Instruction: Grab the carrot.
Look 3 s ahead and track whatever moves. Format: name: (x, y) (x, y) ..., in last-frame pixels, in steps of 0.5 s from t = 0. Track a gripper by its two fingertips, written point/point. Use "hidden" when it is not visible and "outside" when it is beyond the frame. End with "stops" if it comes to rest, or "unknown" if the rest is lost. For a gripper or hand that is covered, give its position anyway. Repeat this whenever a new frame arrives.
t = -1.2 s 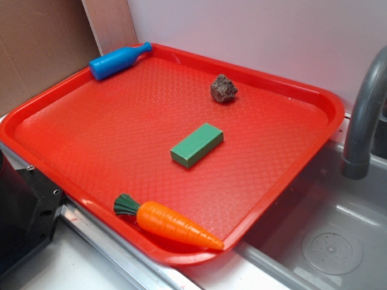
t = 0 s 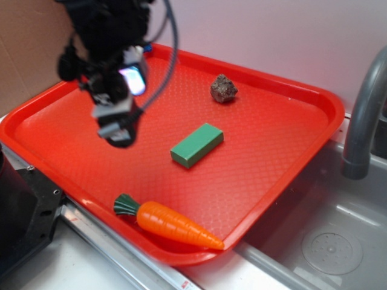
orange toy carrot: (167, 224) (167, 224) (167, 224) (167, 224) (178, 204) (166, 188) (110, 137)
robot's right gripper: (147, 101)/(137, 139) (176, 143)/(155, 189) (163, 170)/(137, 218) (188, 208)/(160, 256) (203, 197)/(181, 243) (192, 190)/(179, 224) (129, 143)/(126, 169)

